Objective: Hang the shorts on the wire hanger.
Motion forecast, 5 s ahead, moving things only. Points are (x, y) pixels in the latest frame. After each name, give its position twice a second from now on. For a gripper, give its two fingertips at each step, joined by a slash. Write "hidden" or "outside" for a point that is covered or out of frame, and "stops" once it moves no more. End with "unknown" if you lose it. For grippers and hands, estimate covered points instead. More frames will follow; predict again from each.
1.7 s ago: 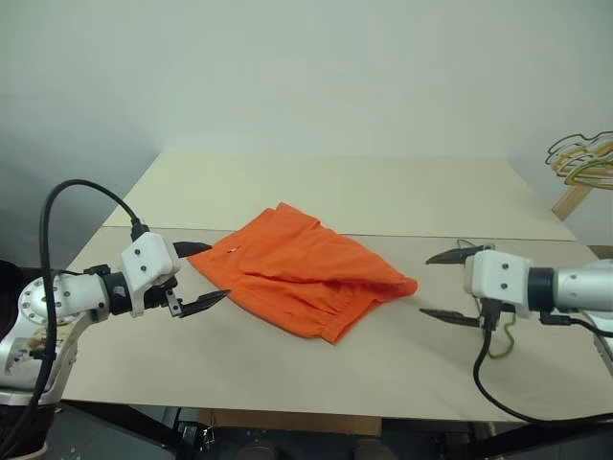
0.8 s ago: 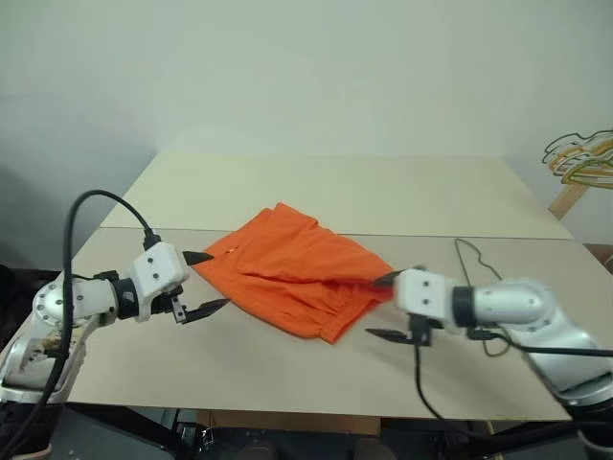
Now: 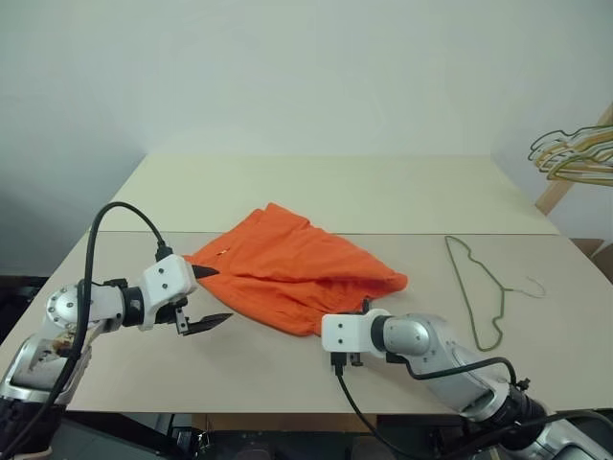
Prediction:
orange shorts: (292, 271) (302, 276) (312, 281) (313, 281) (312, 285) (305, 238) (286, 118) (288, 194) (289, 270) (291, 310) (291, 319)
green wire hanger: (484, 292) (480, 289) (477, 287) (477, 287) (474, 285) (470, 282) (467, 280) (469, 282) (471, 283) (480, 290) (489, 294)
left gripper: (219, 272)/(234, 313) (210, 282)/(219, 322) (200, 291)/(204, 330) (220, 284)/(220, 311) (221, 302)/(218, 311) (208, 231)/(208, 237) (166, 61)/(169, 67) (176, 191)/(178, 199) (186, 322)/(187, 330) (192, 386)/(192, 402) (207, 349)/(208, 387)
right gripper: (331, 327)/(330, 335) (361, 323)/(361, 331) (390, 320)/(391, 327) (386, 320)/(387, 325) (386, 321)/(387, 327) (386, 243)/(386, 249) (411, 70)/(408, 76) (400, 176)/(400, 182) (390, 282)/(391, 288) (394, 337)/(402, 351) (408, 320)/(429, 329)

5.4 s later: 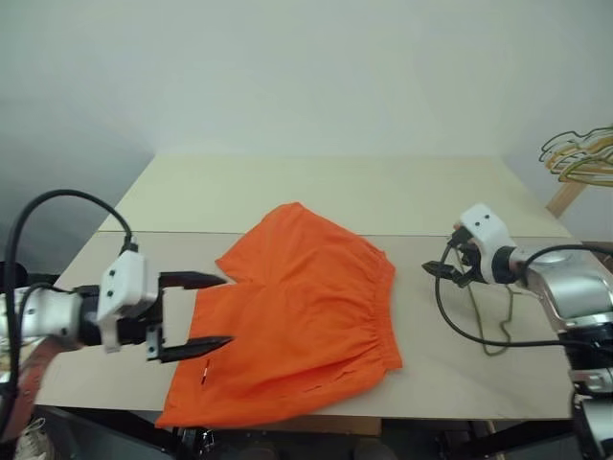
orange shorts: (287, 322) (278, 323) stops
green wire hanger: (489, 294) (478, 286) (473, 285) (459, 257) (396, 210) (321, 197) (311, 193) (296, 181) (284, 161) (295, 162) (319, 173)
left gripper: (227, 281)/(234, 338) (265, 245)/(280, 299) (272, 257)/(281, 313) (269, 253)/(282, 296) (271, 212)/(283, 229) (284, 176)/(282, 184) (277, 173)/(275, 180) (247, 151)/(246, 158) (201, 118)/(202, 126) (216, 122)/(218, 128) (228, 157)/(231, 171)
right gripper: (422, 265)/(452, 241) (431, 286)/(454, 255) (442, 289)/(453, 278) (442, 271)/(444, 275) (392, 247)/(395, 248) (331, 252)/(334, 249) (320, 252)/(329, 242) (336, 268)/(348, 249) (369, 295)/(369, 278) (335, 285)/(334, 274) (346, 285)/(347, 282)

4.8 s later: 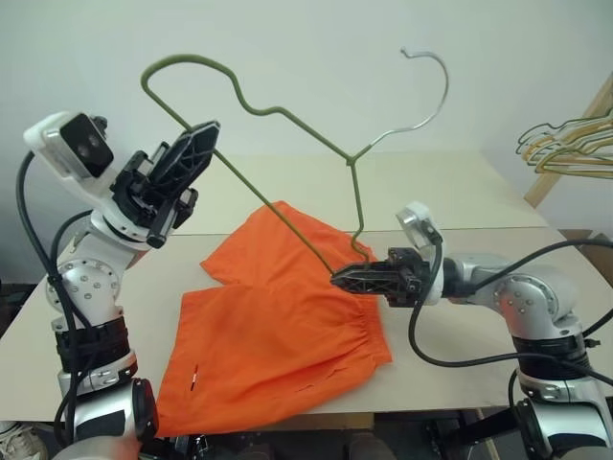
orange shorts: (277, 323) (277, 323) (277, 323) (274, 325) (273, 326) (274, 326) (274, 326) (274, 326) (277, 320) (284, 308) (279, 314)
green wire hanger: (296, 162) (354, 189) (422, 255) (447, 308) (449, 338) (426, 321) (403, 305) (389, 294) (383, 276) (376, 246) (348, 246)
left gripper: (217, 122)/(219, 128) (243, 211)/(249, 234) (263, 278)/(271, 317) (265, 286)/(266, 329) (266, 293)/(264, 338) (266, 299)/(264, 344) (266, 305)/(265, 351) (265, 308)/(266, 353) (266, 309)/(267, 354) (268, 278)/(270, 323) (273, 174)/(282, 222)
right gripper: (330, 281)/(331, 277) (370, 292)/(371, 289) (433, 333)/(435, 330) (468, 384)/(470, 379) (476, 414)/(478, 409) (451, 390)/(452, 386) (426, 366)/(427, 362) (408, 349)/(409, 345) (397, 330)/(397, 326) (395, 309)/(396, 306) (388, 297)/(389, 294)

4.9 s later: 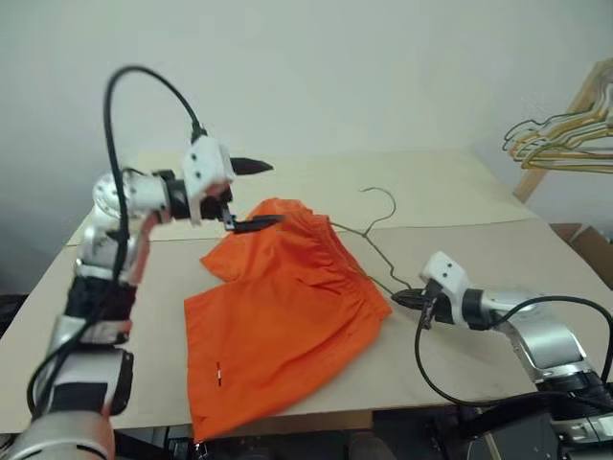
orange shorts: (281, 313) (271, 317) (269, 320) (267, 322) (267, 322) (263, 320) (258, 320) (257, 320) (258, 319) (279, 320) (301, 317)
green wire hanger: (352, 245) (329, 250) (322, 249) (316, 248) (315, 246) (314, 232) (315, 224) (316, 223) (314, 221) (310, 232) (304, 242)
left gripper: (273, 168)/(285, 218) (275, 197)/(267, 240) (281, 210)/(276, 244) (285, 227)/(283, 247) (282, 238)/(284, 242) (278, 227)/(280, 231) (277, 220)/(278, 224) (278, 220)/(279, 224) (276, 218)/(277, 222) (270, 227)/(270, 231) (261, 234)/(261, 238)
right gripper: (391, 298)/(392, 295) (378, 293)/(380, 290) (376, 288)/(378, 285) (373, 284)/(375, 280) (370, 287)/(379, 276) (387, 269)/(406, 258) (380, 291)/(397, 283) (353, 302)/(364, 298) (346, 302)/(351, 299) (369, 290)/(371, 286) (388, 270)/(390, 266)

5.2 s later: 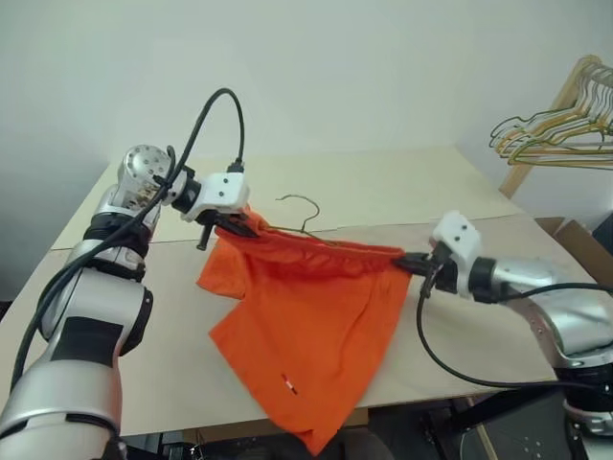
orange shorts: (306, 314) (324, 302) (327, 301) (328, 303) (330, 308) (339, 300) (355, 285) (372, 268) (421, 277) (468, 264) (517, 249)
green wire hanger: (302, 242) (309, 231) (312, 234) (315, 237) (319, 241) (334, 225) (360, 204) (390, 173) (485, 195) (559, 197) (603, 180)
left gripper: (257, 234)/(257, 238) (266, 227)/(265, 230) (271, 230)/(270, 234) (273, 233)/(272, 236) (276, 236)/(275, 240) (272, 207)/(271, 236) (261, 170)/(261, 215) (252, 146)/(262, 186) (273, 172)/(284, 212) (291, 162)/(305, 200) (295, 161)/(313, 197)
right gripper: (393, 262)/(395, 258) (374, 238)/(376, 232) (366, 235)/(370, 225) (361, 250)/(367, 231) (357, 262)/(366, 238) (373, 250)/(378, 238) (397, 235)/(399, 231) (421, 218)/(423, 213) (486, 238)/(488, 232) (542, 233)/(545, 227) (586, 206)/(589, 201)

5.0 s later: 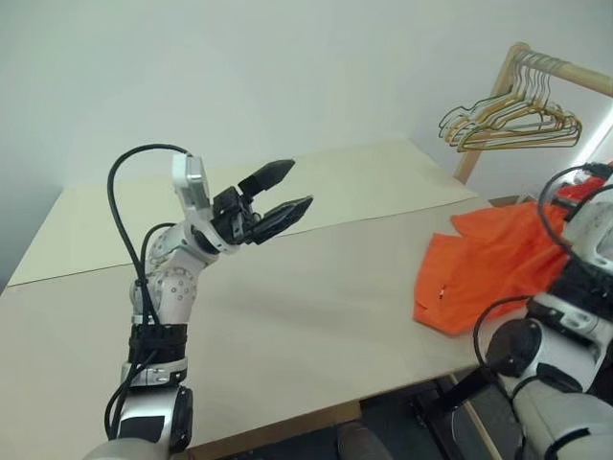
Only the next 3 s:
orange shorts: (517, 249) (544, 243) (557, 251) (560, 261) (559, 263) (558, 266) (557, 268)
left gripper: (295, 161)/(313, 197) (293, 165)/(311, 200) (293, 165)/(310, 201) (296, 170)/(313, 206) (286, 173)/(304, 210) (271, 178)/(290, 214) (240, 190)/(263, 223)
right gripper: (586, 206)/(589, 201) outside outside outside outside outside (508, 129)/(577, 107)

